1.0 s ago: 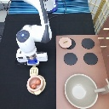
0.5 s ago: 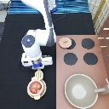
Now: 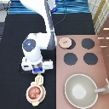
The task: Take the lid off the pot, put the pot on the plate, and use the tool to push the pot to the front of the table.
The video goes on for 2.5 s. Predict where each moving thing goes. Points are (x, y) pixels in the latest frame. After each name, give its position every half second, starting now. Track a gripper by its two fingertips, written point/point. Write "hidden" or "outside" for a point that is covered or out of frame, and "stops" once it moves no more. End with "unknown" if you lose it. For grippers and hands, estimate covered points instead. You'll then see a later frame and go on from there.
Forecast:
pink pot with food: (34, 94) (34, 95) (33, 97) (33, 98) stops
cream round plate: (36, 93) (36, 95) (35, 97) (35, 98) stops
cream slotted spatula: (40, 74) (40, 72) (40, 70) (40, 66) (41, 61) (41, 58)
gripper: (39, 71)/(41, 71) (37, 75)/(40, 75) (39, 69)/(41, 68) (39, 62)/(42, 62) (39, 57)/(42, 57) (40, 54)/(42, 54)

